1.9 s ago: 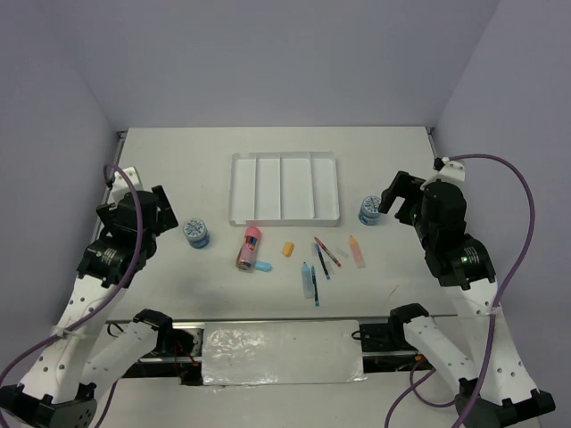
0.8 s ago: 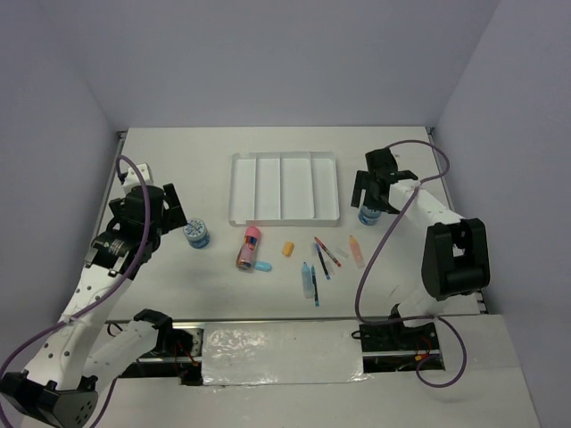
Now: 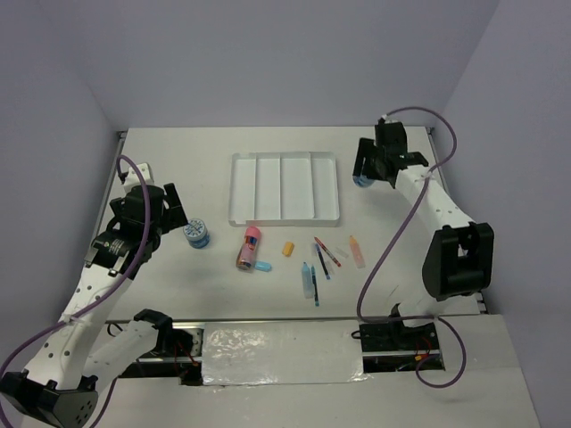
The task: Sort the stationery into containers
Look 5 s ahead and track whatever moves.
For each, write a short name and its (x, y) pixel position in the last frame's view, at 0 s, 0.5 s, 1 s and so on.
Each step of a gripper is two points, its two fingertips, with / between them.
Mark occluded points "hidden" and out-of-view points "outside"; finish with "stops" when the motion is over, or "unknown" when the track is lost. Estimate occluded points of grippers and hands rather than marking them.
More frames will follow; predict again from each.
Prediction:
blue round jar: (364, 175) (336, 145) (328, 156) (325, 167) stops
blue round jar: (196, 234) (196, 234) (196, 234) (196, 234) (196, 234) (196, 234) (197, 235) (200, 240) (203, 243) (214, 241) (222, 241)
robot's left gripper: (143, 219)/(176, 210) (142, 219)/(176, 210) (139, 219)/(173, 209) (139, 219)/(173, 209) (94, 239)/(123, 214) (85, 243)/(113, 216) (88, 240)/(117, 213) (91, 237)/(120, 211) stops
robot's right gripper: (357, 172)/(378, 175) (319, 147)/(339, 147) (315, 154)/(335, 154) (312, 159)/(337, 157) (218, 188)/(242, 172) (188, 229)/(207, 207) (182, 241)/(199, 219) (180, 252)/(196, 231) (184, 255)/(200, 234) (198, 236)/(210, 226) (202, 228)/(218, 216)

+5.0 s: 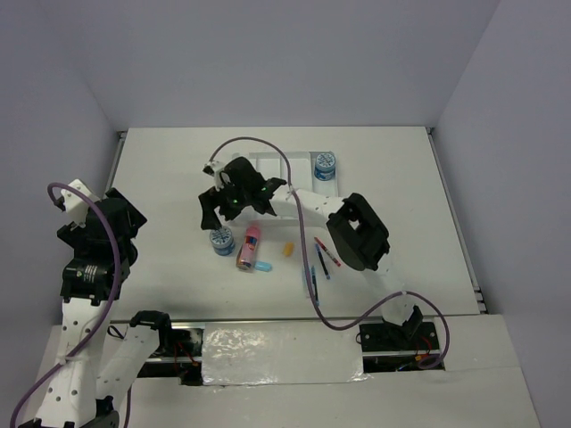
blue round jar: (222, 241) (222, 241) (223, 241) (224, 240) (220, 239) (250, 207) (306, 192) (326, 190) (326, 192) hidden (326, 192)
robot's left gripper: (95, 234)/(125, 211) (95, 234)/(125, 210) (95, 234)/(126, 210) (96, 234)/(126, 210) (95, 234)/(126, 210) (96, 233)/(127, 210) (98, 232)/(129, 210) (99, 231)/(129, 209) (103, 229)/(134, 208) (120, 225)/(152, 209) (131, 222)/(163, 209)
robot's right gripper: (202, 228)/(218, 214) (201, 240)/(219, 218) (209, 243)/(227, 222) (210, 244)/(227, 224) (208, 246)/(222, 231) (274, 170)/(294, 166) (319, 172)/(339, 172) (318, 178)/(340, 178) (312, 173)/(339, 171) (289, 228)/(315, 220) (289, 230)/(318, 227)

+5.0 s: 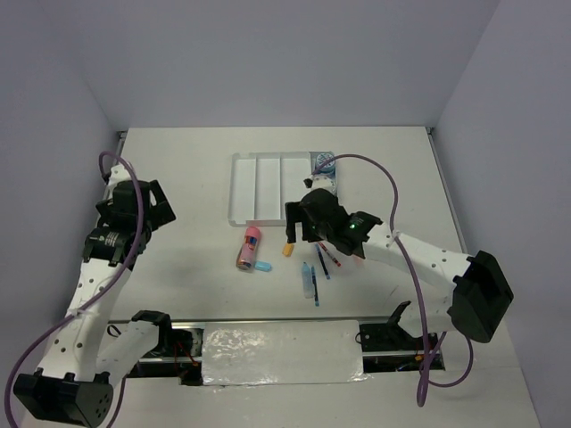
pink-capped tube: (249, 248) (249, 248) (249, 248) (243, 247) (240, 235) (266, 198) (292, 180) stops
robot's left gripper: (130, 222)/(163, 209) (204, 227)/(235, 226) (228, 242)/(256, 243) (231, 250)/(251, 251) (223, 248)/(240, 248) (282, 174)/(299, 173) (290, 181)/(305, 180) (283, 179)/(308, 175) (251, 178)/(280, 174) (185, 227)/(217, 225) (175, 254)/(206, 247)
robot's right gripper: (289, 230)/(317, 226) (304, 224)/(334, 223) (309, 237)/(338, 234) (310, 239)/(339, 236) (311, 238)/(340, 235) (334, 220)/(364, 222) (339, 225)/(369, 225) (337, 225)/(367, 225) (334, 233)/(357, 232) (350, 237)/(368, 239) (349, 239)/(368, 241)

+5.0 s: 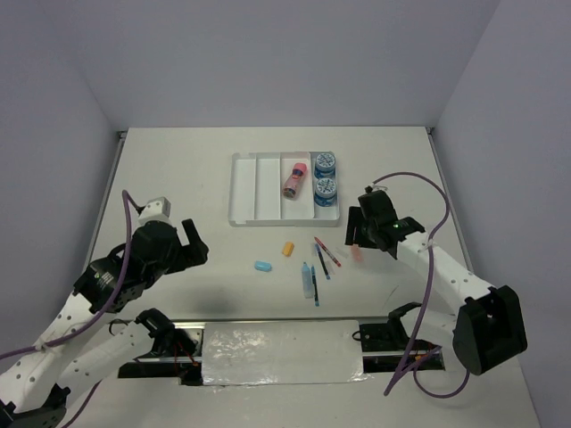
orange highlighter: (356, 251) (356, 251) (357, 251) (364, 235) (364, 229) (362, 231) (361, 232) (336, 237) (311, 244) (299, 244) (299, 237)
orange highlighter cap: (287, 249) (287, 249) (287, 249) (287, 249) (287, 249) (287, 249) (287, 249) (292, 203) (300, 185) (305, 195) (302, 197)
robot's left gripper: (175, 254)/(206, 247) (177, 253)/(209, 248) (181, 245)/(214, 242) (233, 231)/(263, 232) (273, 233)/(295, 237) (280, 241)/(296, 245) (283, 246)/(290, 248) (291, 227)/(299, 228) (307, 185)/(309, 188) (306, 192)/(305, 196) (305, 193)/(305, 196)
robot's right gripper: (349, 239)/(368, 241) (352, 249)/(368, 251) (355, 253)/(362, 254) (361, 232)/(368, 234) (360, 232)/(367, 233) (358, 235)/(365, 236) (356, 236)/(363, 236) (336, 240)/(340, 239) (302, 262)/(303, 257) (296, 250)/(297, 245) (296, 242)/(297, 237)

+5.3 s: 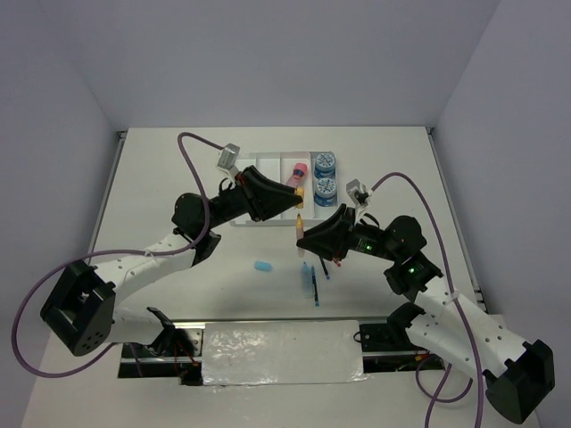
orange highlighter: (300, 235) (299, 232) (294, 221) (293, 211) (293, 206) (290, 207) (286, 208) (283, 207) (283, 202) (281, 206) (279, 209)
orange highlighter cap: (299, 198) (299, 200) (293, 198) (291, 191) (290, 187) (286, 188) (282, 188) (280, 187) (280, 183) (278, 189) (275, 194)
robot's left gripper: (302, 193)/(301, 197) (301, 195)/(300, 199) (296, 198)/(296, 202) (291, 196)/(290, 204) (295, 197)/(295, 208) (296, 194)/(297, 202) (294, 194)/(295, 200) (290, 191)/(291, 198) (291, 190)/(292, 196) (287, 171)/(295, 189) (287, 170)/(293, 181)
robot's right gripper: (298, 240)/(299, 235) (296, 237)/(298, 232) (294, 229)/(296, 224) (290, 215)/(290, 209) (292, 212)/(293, 206) (287, 217)/(289, 211) (285, 213)/(287, 208) (276, 224)/(278, 210) (268, 214)/(269, 209) (266, 218)/(267, 211) (266, 223)/(267, 216)

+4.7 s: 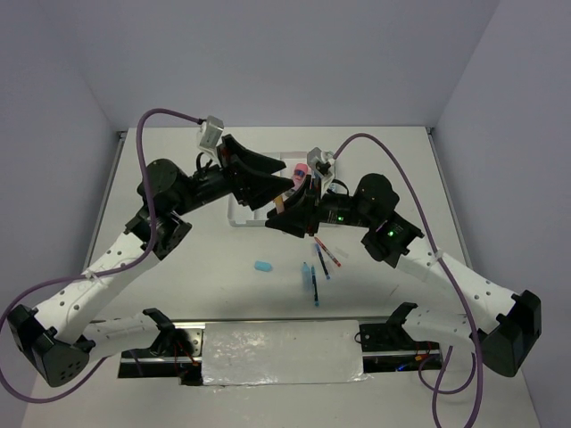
orange highlighter: (281, 211) (277, 204) (271, 194) (269, 191) (273, 176) (265, 161) (265, 176) (264, 191) stops
orange highlighter cap: (277, 196) (272, 189) (266, 179) (262, 173) (269, 158) (262, 146) (263, 163) (264, 179) stops
robot's left gripper: (285, 164)/(293, 181) (289, 175)/(292, 180) (280, 157)/(283, 162) (269, 154)/(273, 157) (210, 147)/(243, 138) (169, 203)/(205, 197) (173, 215)/(208, 212) (169, 215)/(204, 211) stops
robot's right gripper: (265, 221)/(267, 215) (266, 223)/(267, 217) (256, 204)/(257, 198) (251, 202)/(253, 196) (262, 194)/(267, 190) (260, 173)/(267, 173) (265, 187)/(274, 188) (268, 190)/(281, 190) (295, 249)/(308, 247) (300, 269)/(312, 267) (301, 276)/(313, 274)

